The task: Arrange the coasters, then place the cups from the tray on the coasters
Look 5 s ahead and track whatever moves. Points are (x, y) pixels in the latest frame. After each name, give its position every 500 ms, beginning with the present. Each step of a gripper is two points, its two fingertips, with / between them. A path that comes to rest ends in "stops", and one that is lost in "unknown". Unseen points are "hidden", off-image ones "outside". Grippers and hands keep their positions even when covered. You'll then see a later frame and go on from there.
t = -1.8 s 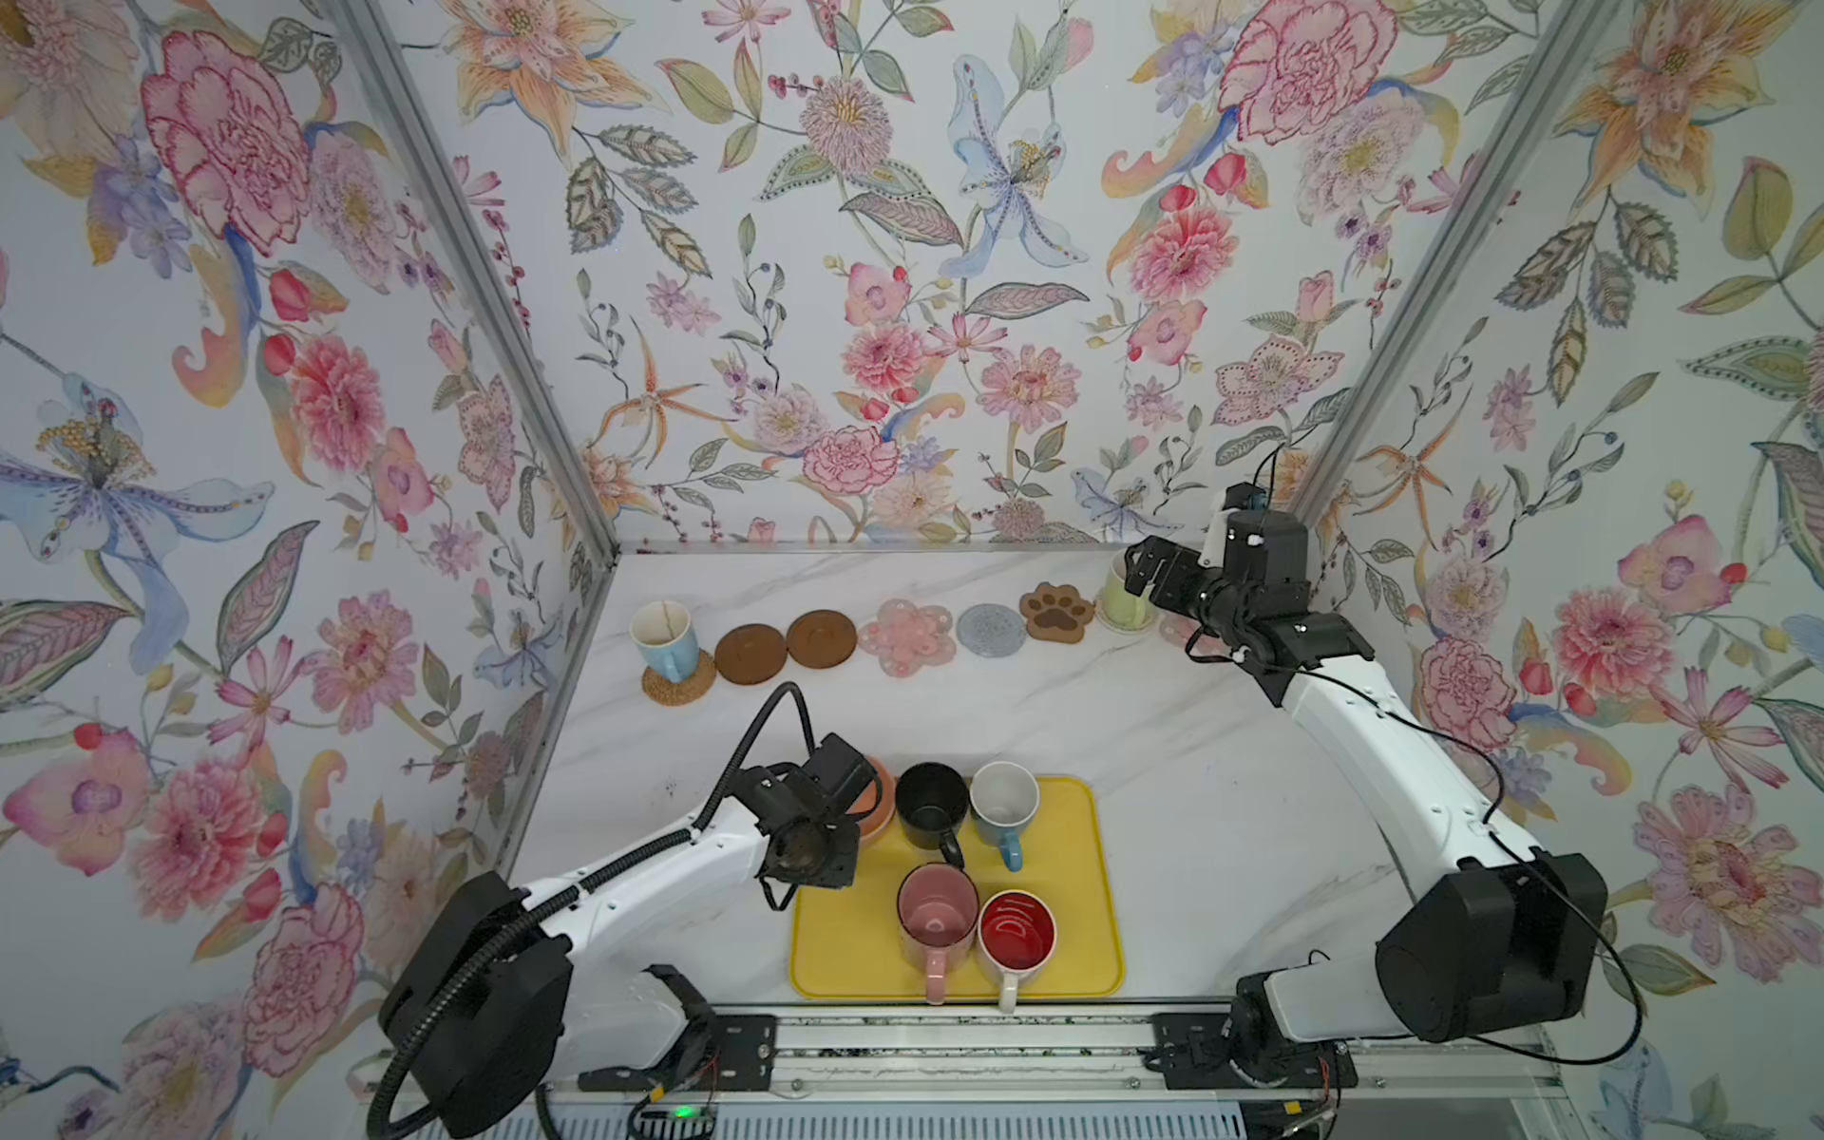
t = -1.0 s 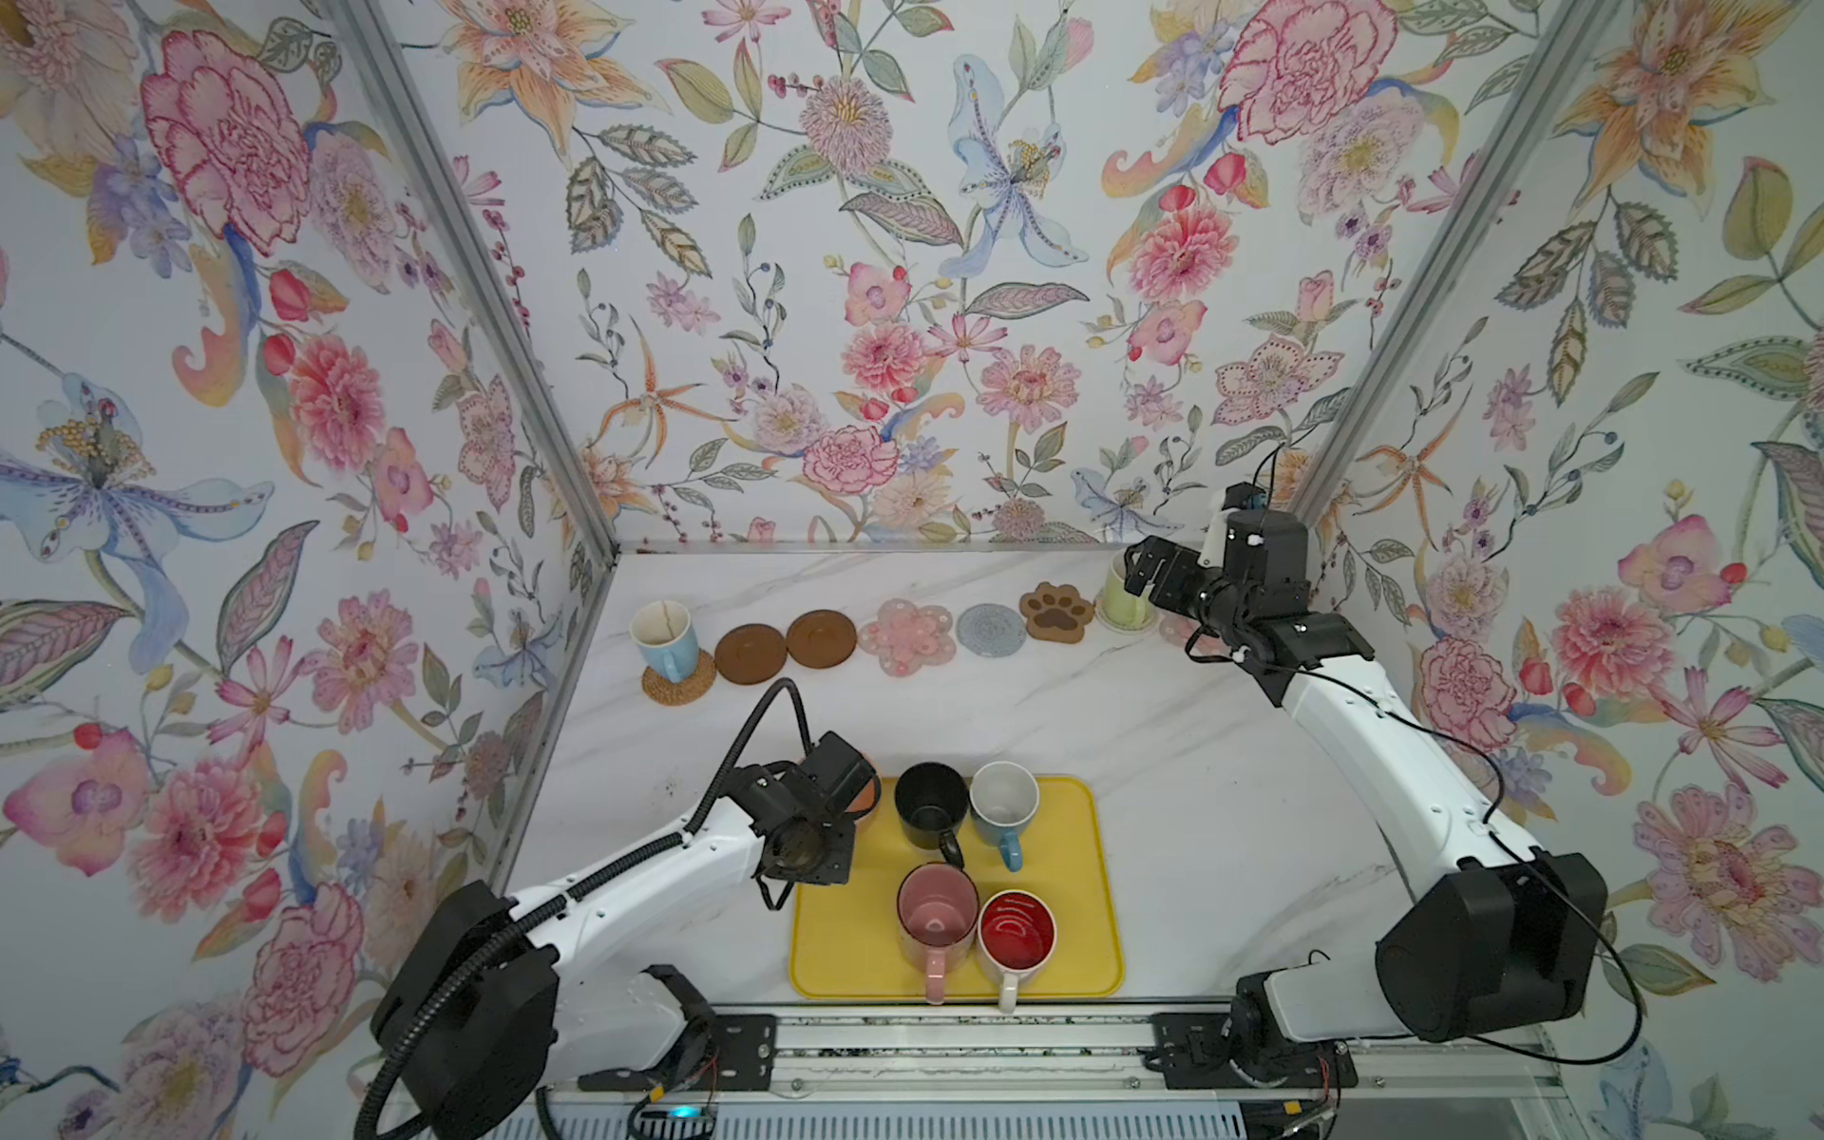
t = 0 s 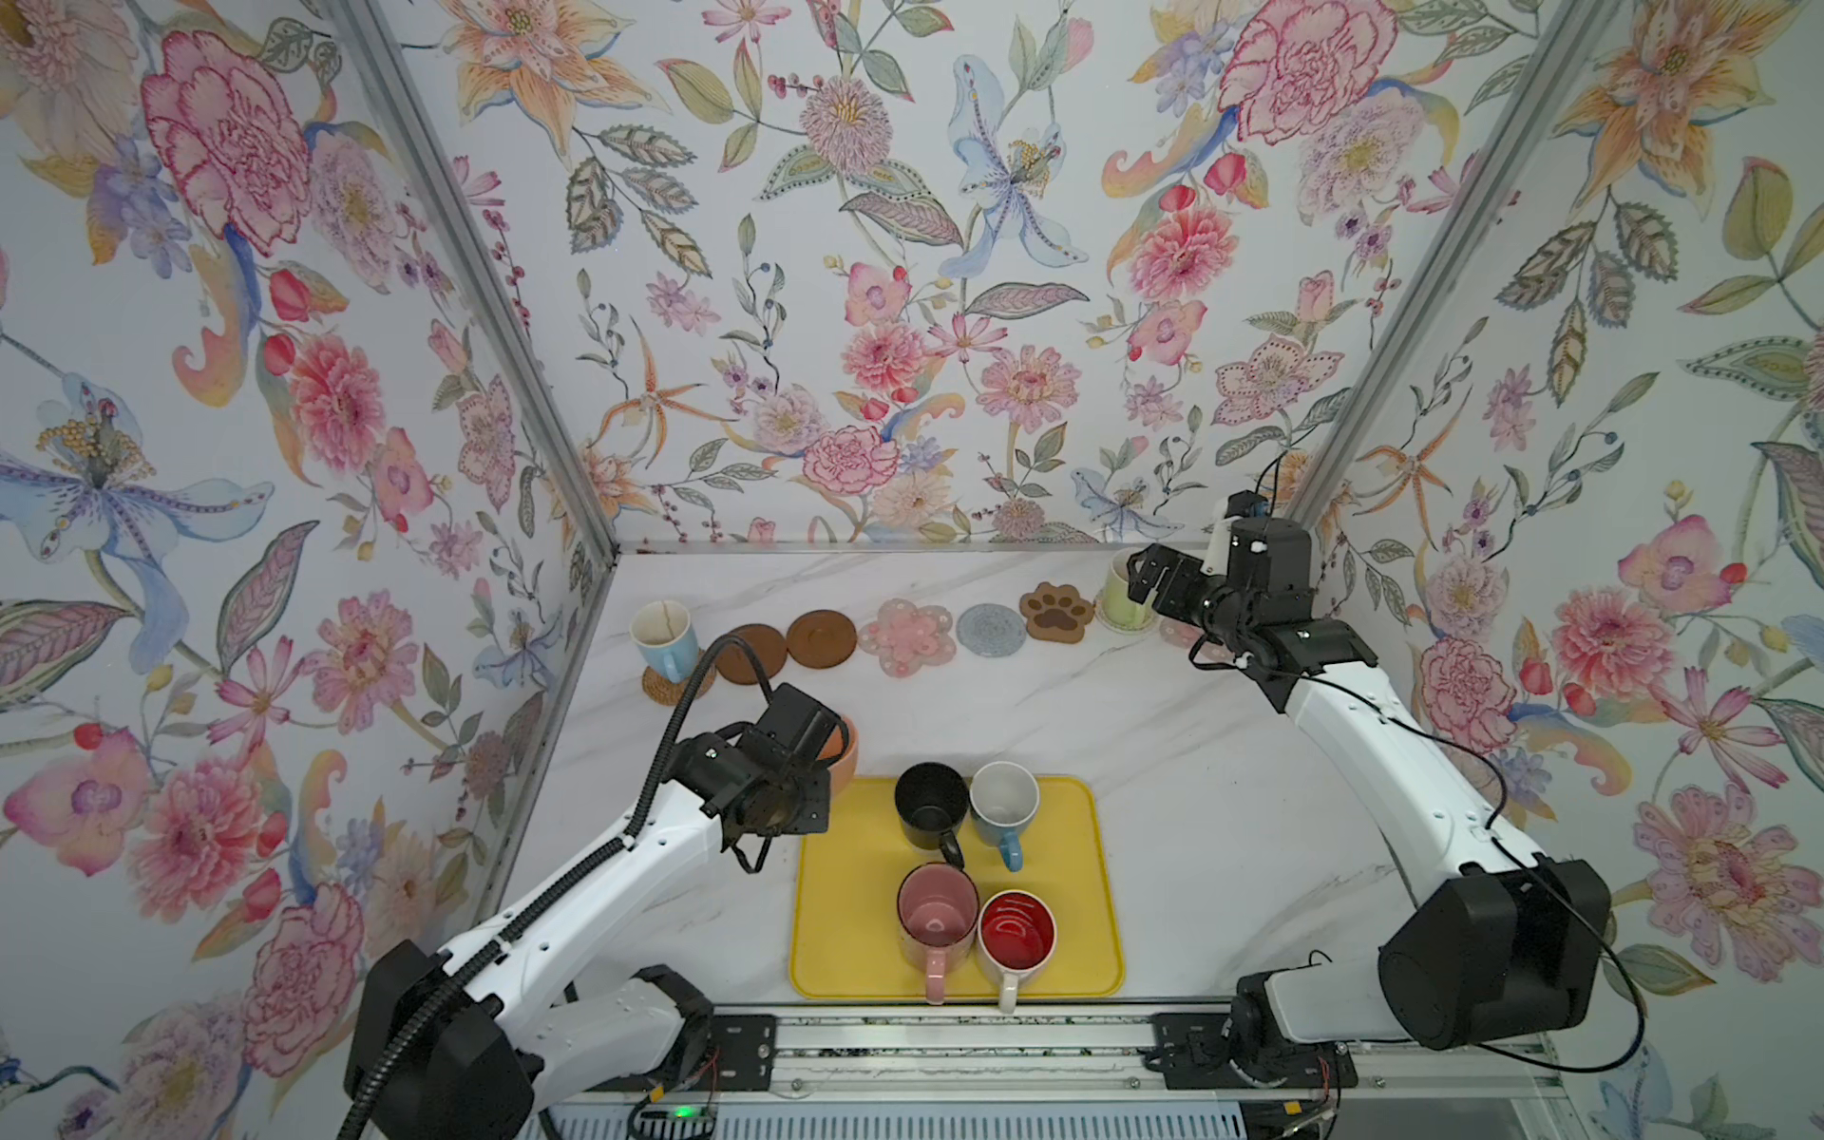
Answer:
orange mug: (818, 755) (793, 715) (769, 674) (749, 636) (746, 626) stops
left gripper: (804, 789)/(821, 795) (784, 746)/(801, 750) (765, 702)/(782, 706) (749, 661)/(767, 664) (746, 652)/(763, 653) stops

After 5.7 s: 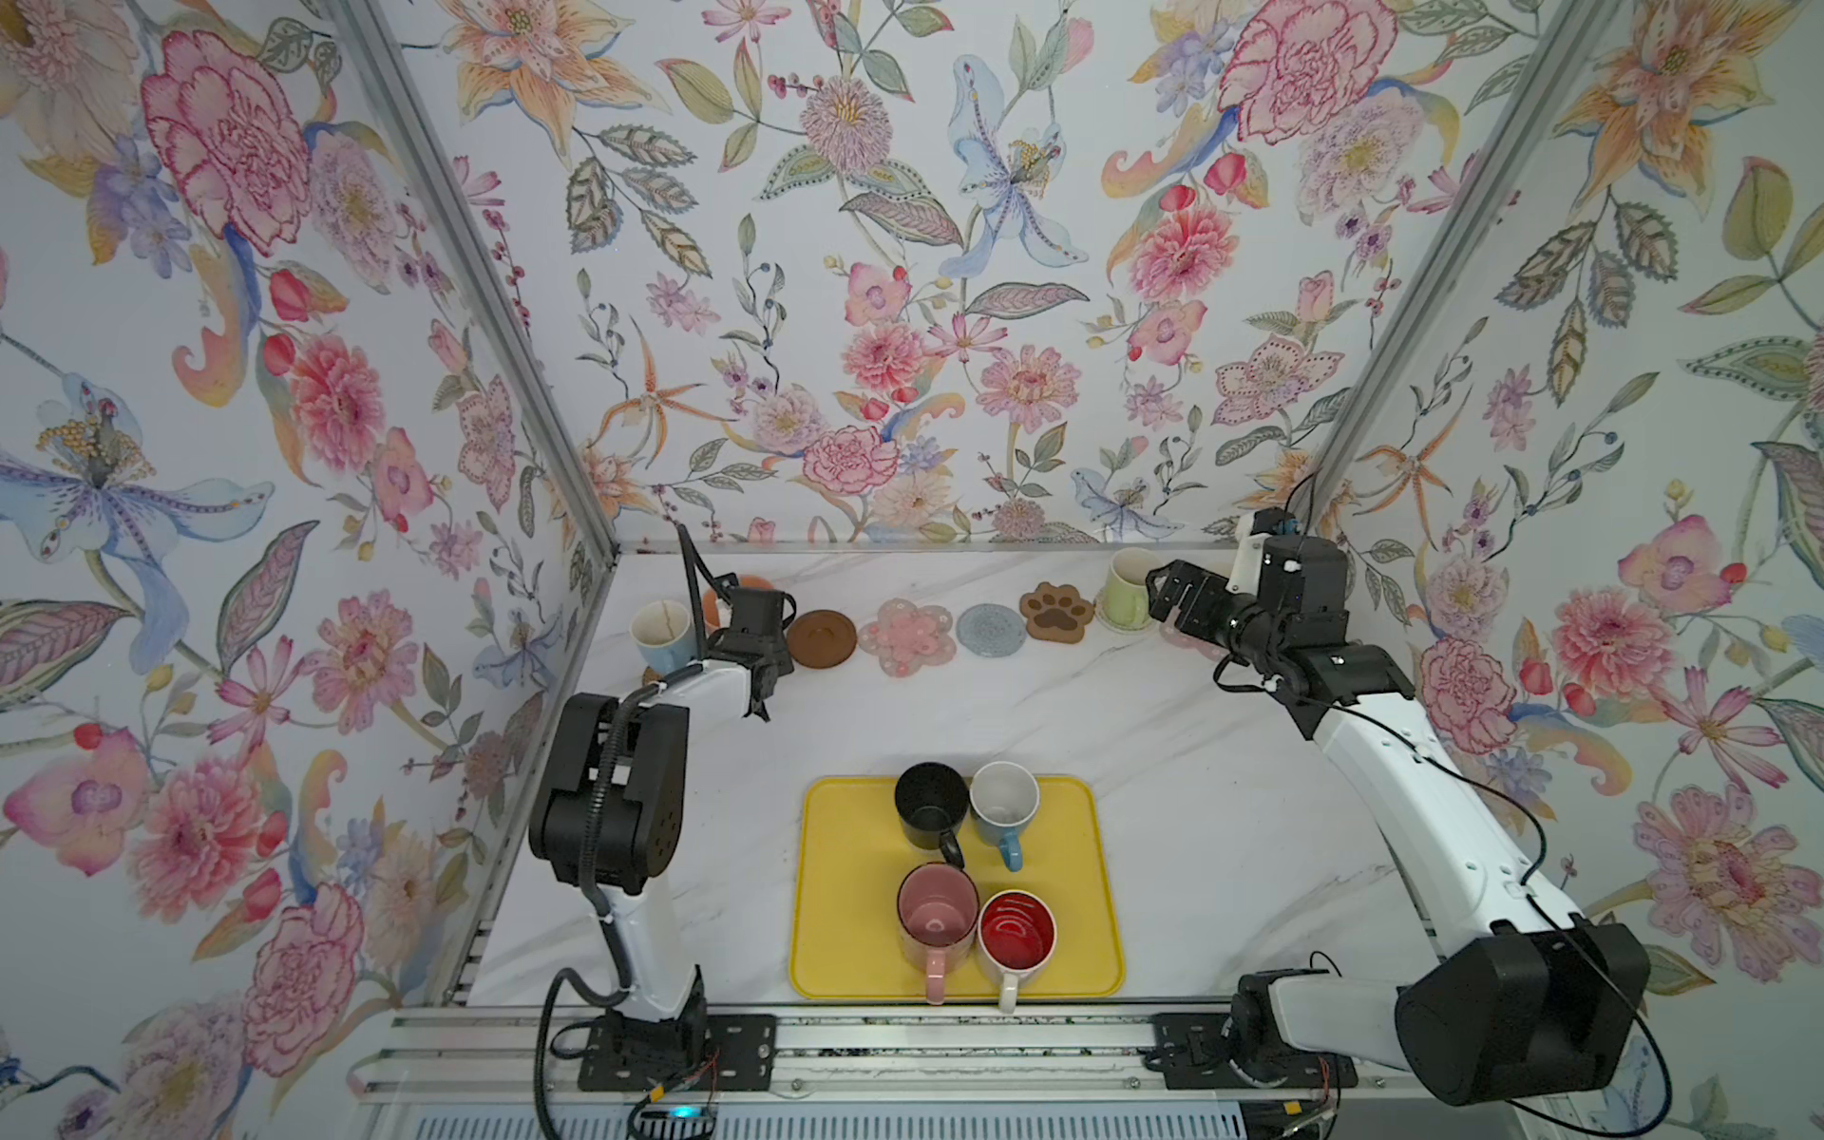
left gripper: (741, 644)/(758, 644) (741, 644)/(758, 644) (741, 646)/(758, 646) (741, 647)/(760, 647) (743, 635)/(769, 634) (745, 619)/(779, 617) (740, 610)/(780, 606) (704, 627)/(749, 613) stops
right gripper: (1149, 573)/(1151, 610) (1149, 573)/(1151, 610) (1149, 573)/(1151, 610) (1151, 573)/(1154, 610) (1151, 574)/(1154, 611) (1151, 575)/(1154, 612) (1140, 594)/(1144, 631) (1086, 687)/(1091, 724) (1040, 807)/(1049, 846) (1003, 835)/(1015, 872) (1006, 840)/(1024, 865)

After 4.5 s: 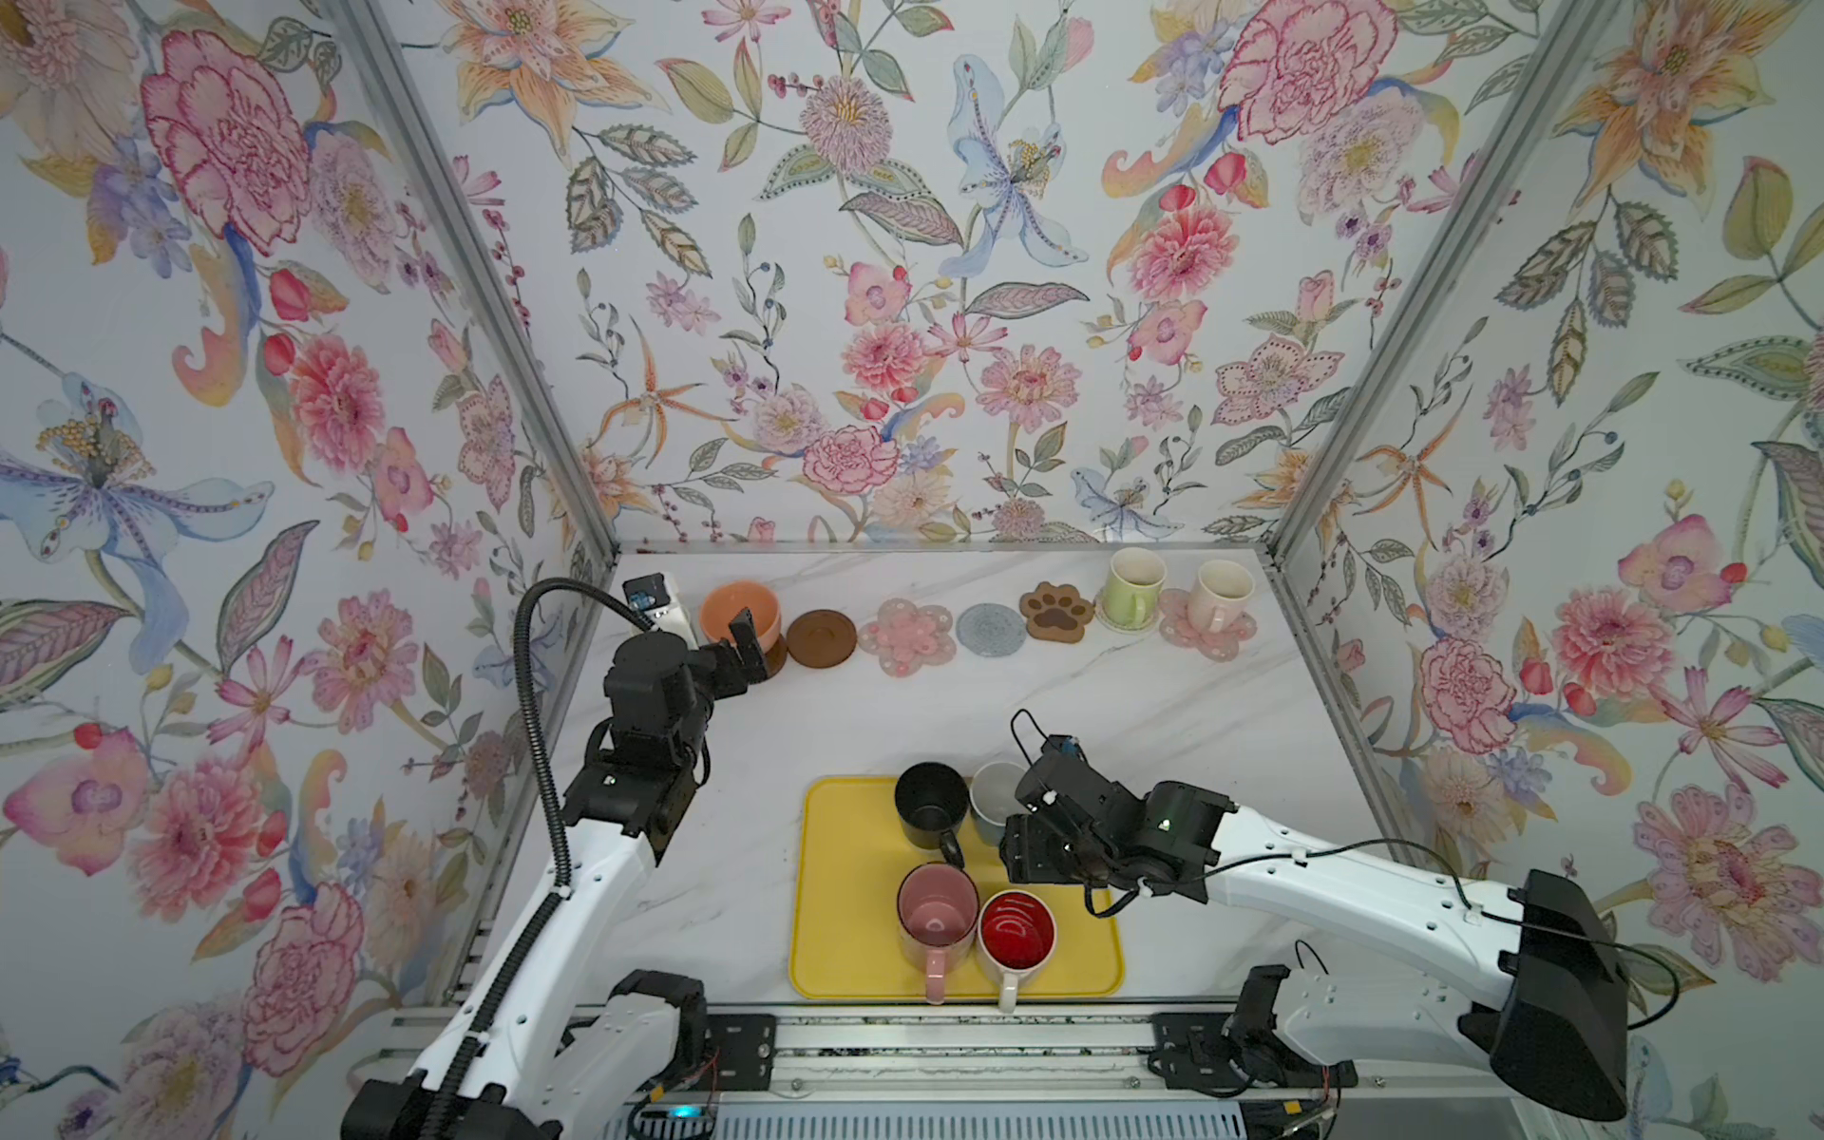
blue mug with white interior: (1003, 807) (1003, 807) (1003, 807) (1003, 807) (1007, 797) (1037, 720) (1055, 599) (1063, 578) stops
right gripper: (1003, 835)/(1015, 872) (1006, 840)/(1024, 865) (1002, 846)/(1022, 856) (1000, 849)/(1019, 850) (1004, 840)/(1022, 837) (1033, 761)/(1050, 759) (1044, 632)/(1061, 632) (1049, 606)/(1066, 606) stops

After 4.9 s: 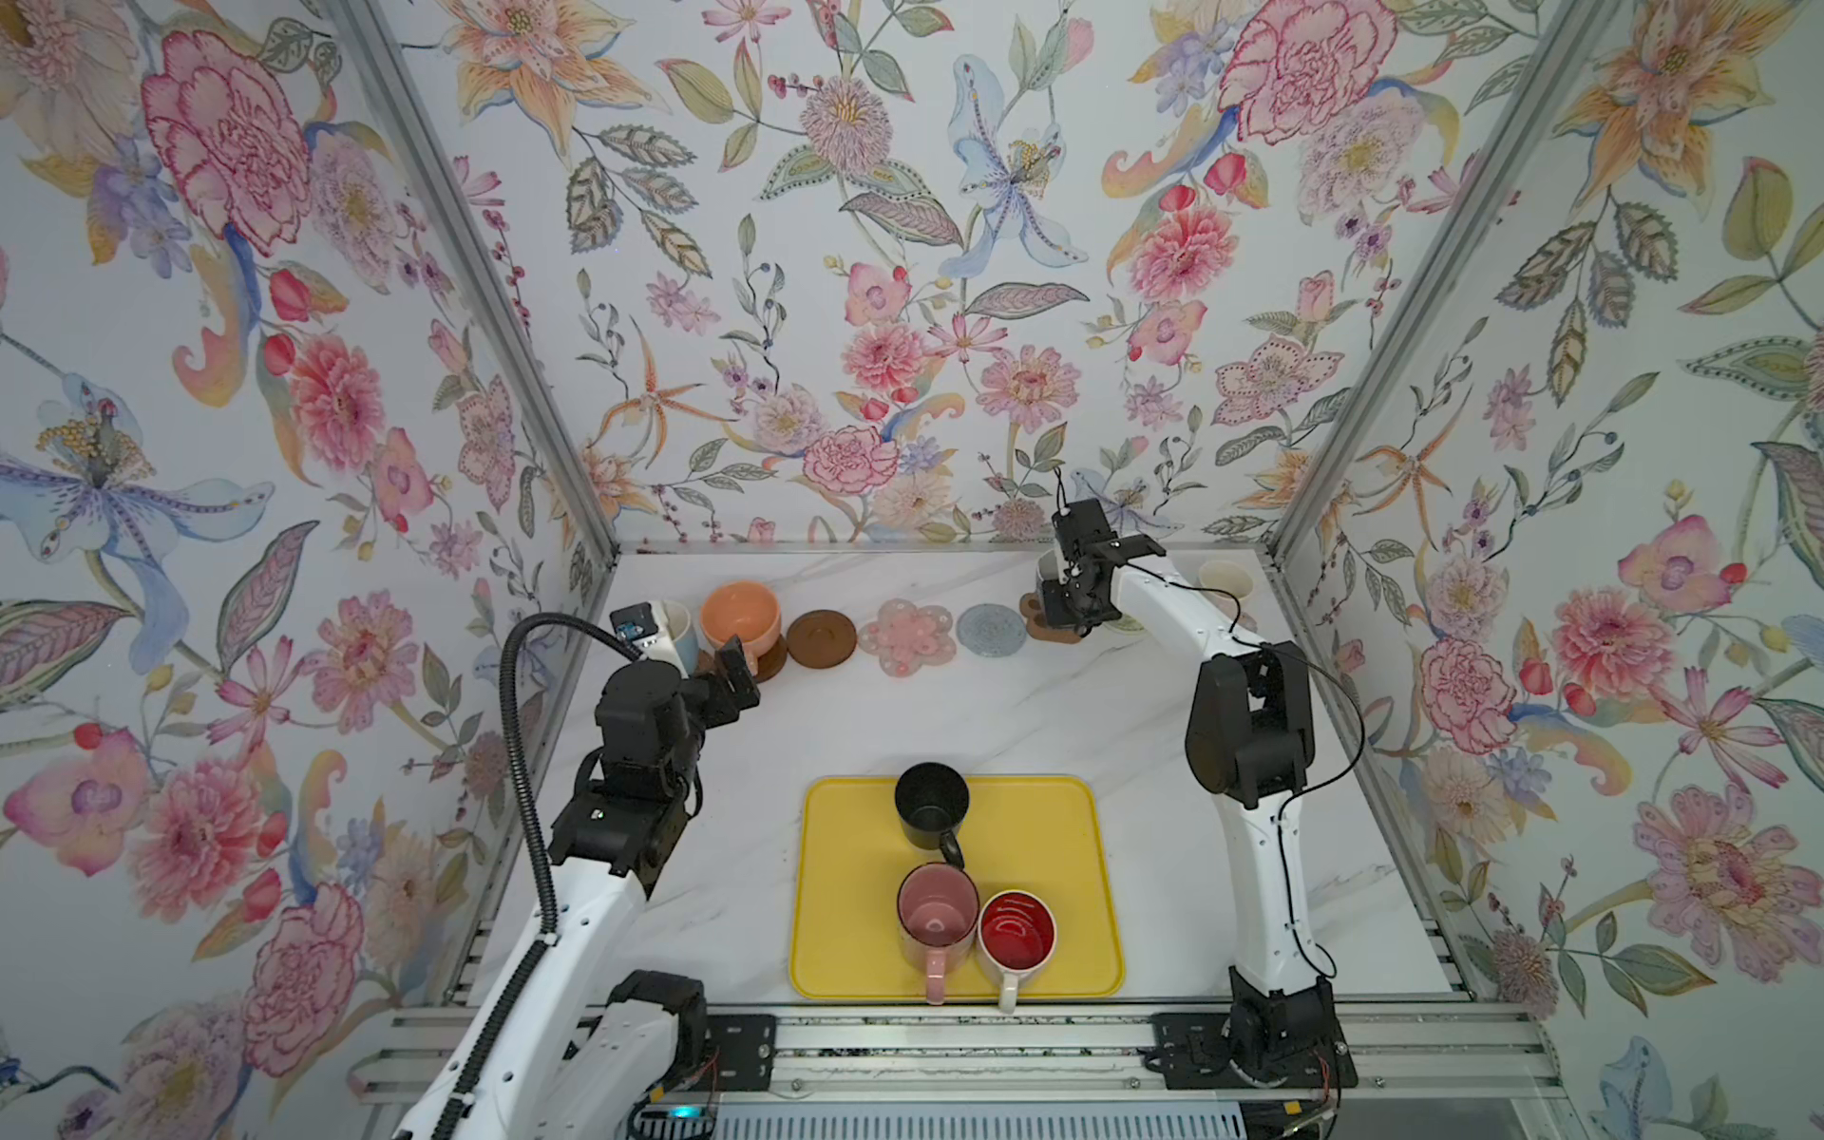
left gripper: (687, 650)/(735, 638) (687, 650)/(735, 638) (687, 650)/(735, 638) (687, 650)/(735, 638) (687, 650)/(735, 638) (687, 650)/(735, 638) (687, 650)/(738, 641) (715, 667)/(761, 661) (809, 744)/(855, 750) (874, 840)/(906, 858) (919, 946)/(951, 968)
right gripper: (1043, 604)/(1060, 604) (1042, 604)/(1059, 604) (1041, 604)/(1058, 604) (1040, 604)/(1058, 605) (1039, 606)/(1059, 608) (1038, 607)/(1060, 611) (1043, 590)/(1049, 624) (1080, 604)/(1077, 644) (1077, 613)/(1075, 653) (1091, 619)/(1085, 659) (1100, 633)/(1092, 673)

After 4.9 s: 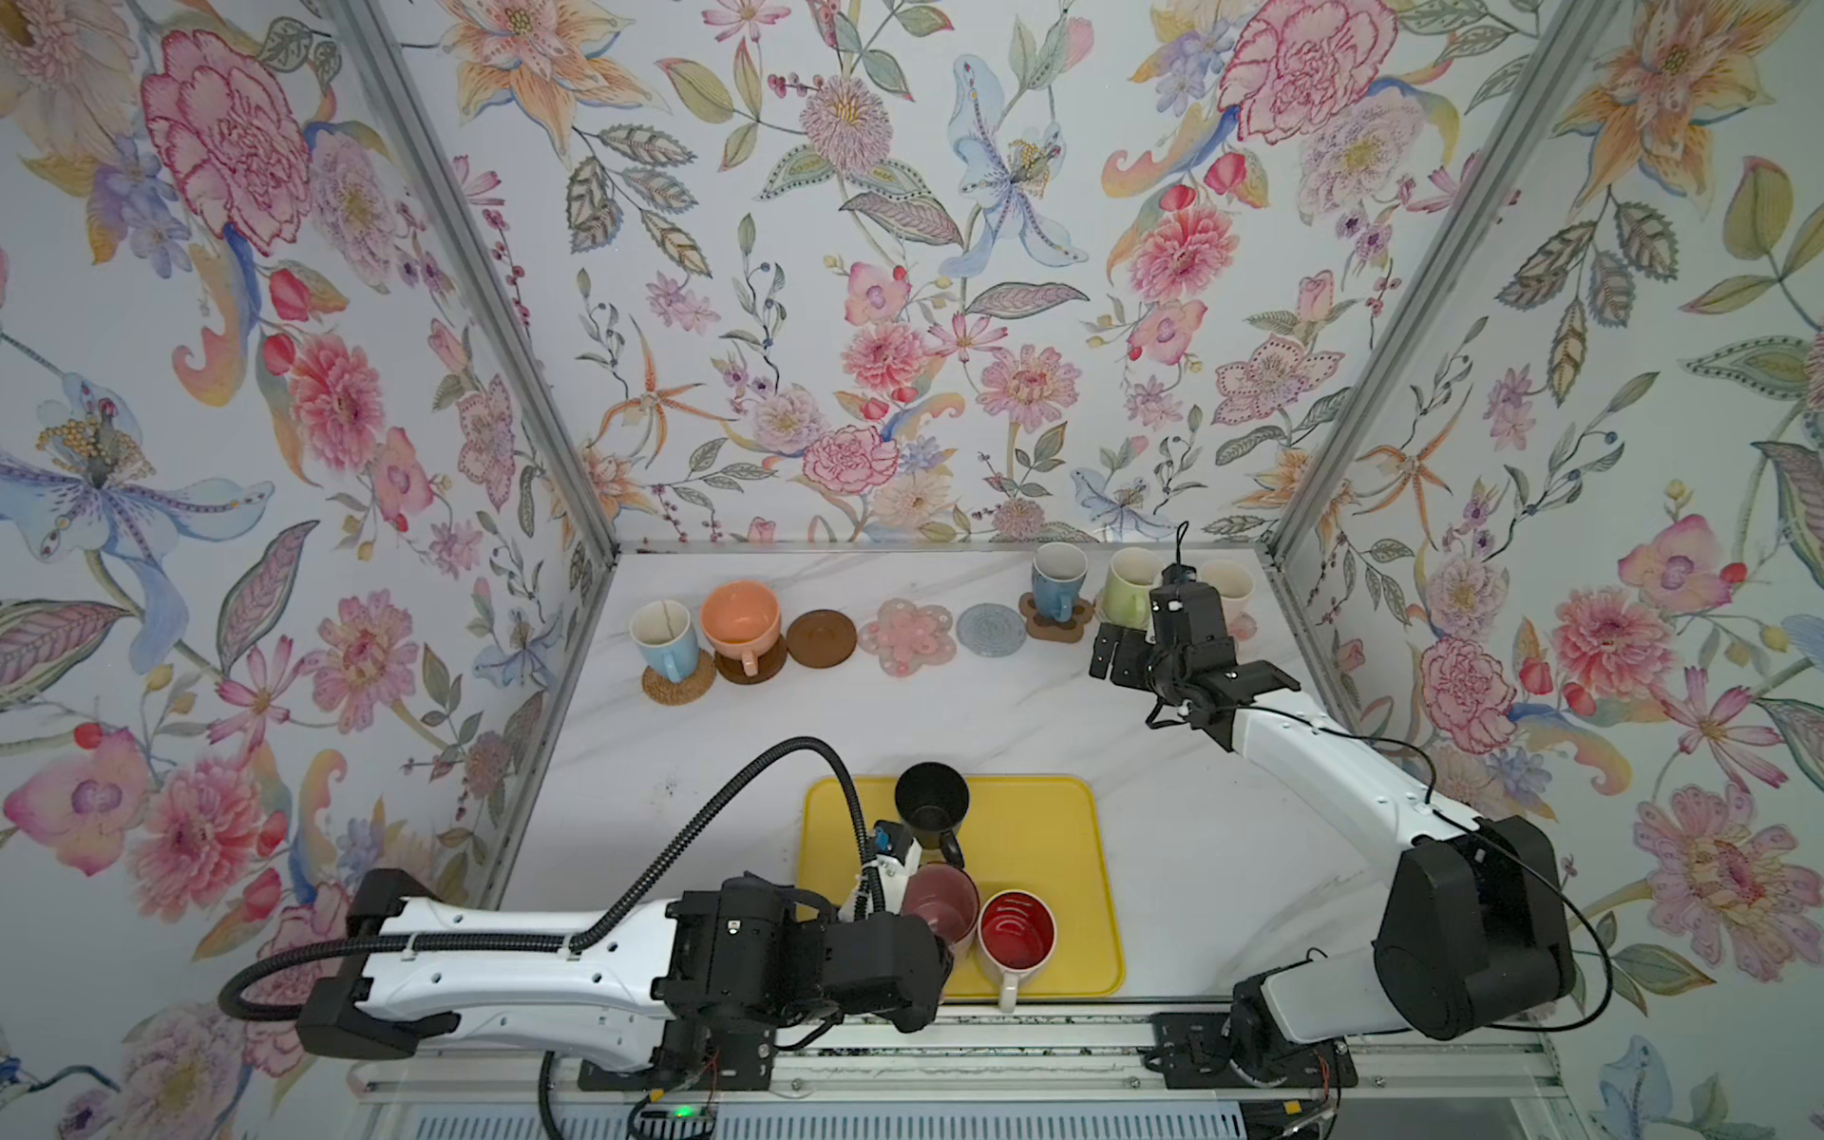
pink mug: (938, 921) (938, 921) (934, 921) (930, 921) (868, 894) (838, 821) (838, 723) (838, 624) (832, 613) (826, 602) (820, 594)
left gripper: (918, 938)/(949, 963) (926, 978)/(961, 986) (924, 979)/(949, 984) (921, 980)/(941, 983) (860, 956)/(880, 959) (829, 876)/(849, 879) (829, 764)/(849, 767) (829, 653)/(849, 655) (824, 640)/(843, 643) (819, 628)/(837, 631) (814, 619)/(831, 622)

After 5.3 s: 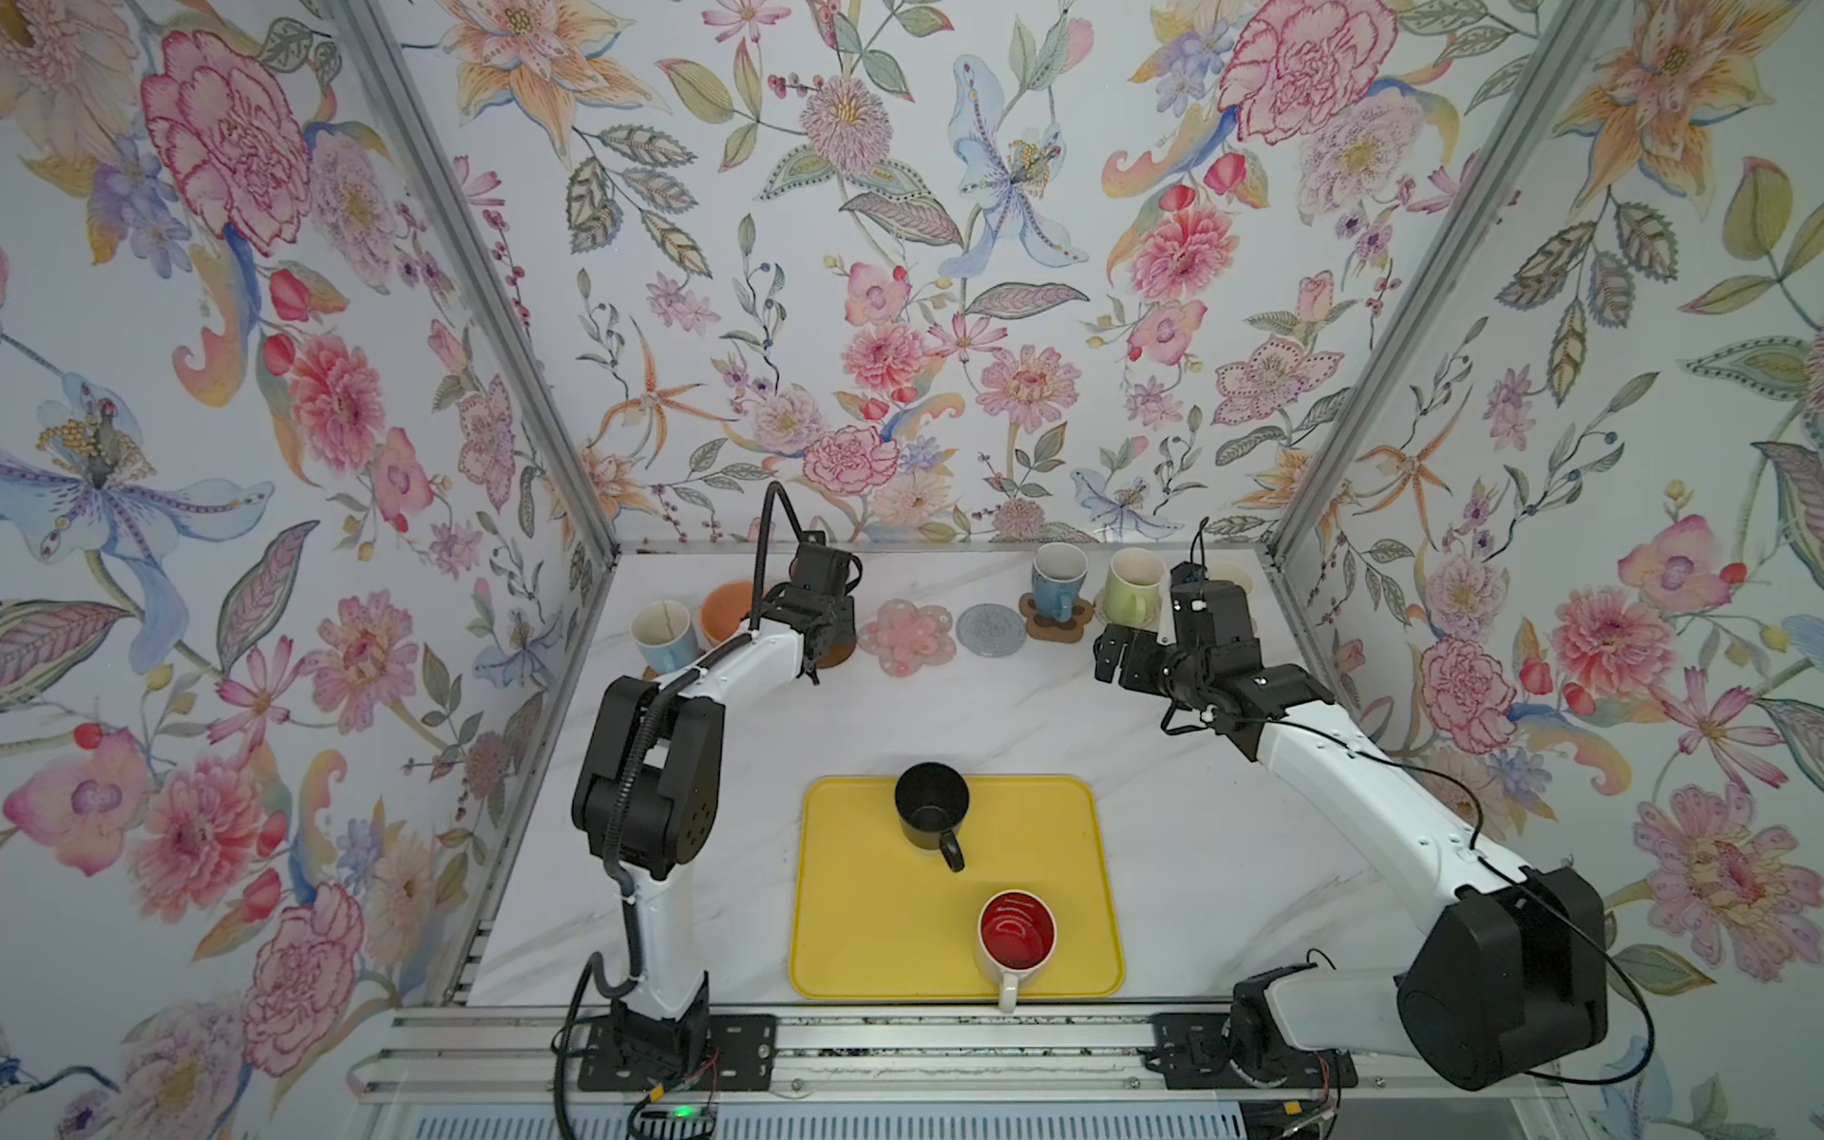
left gripper: (812, 621)/(829, 624) (812, 621)/(829, 624) (812, 621)/(829, 624) (812, 624)/(829, 626) (810, 626)/(828, 629) (808, 624)/(830, 627) (804, 620)/(836, 623) (793, 583)/(834, 577) (725, 622)/(774, 609) (693, 665)/(744, 649) (681, 697)/(732, 679)
right gripper: (1097, 638)/(1097, 678) (1097, 638)/(1097, 678) (1097, 636)/(1097, 675) (1097, 636)/(1097, 675) (1097, 636)/(1097, 675) (1097, 636)/(1096, 675) (1097, 636)/(1095, 675) (1026, 702)/(1032, 742) (959, 808)/(978, 846) (941, 843)/(964, 865) (939, 849)/(962, 853)

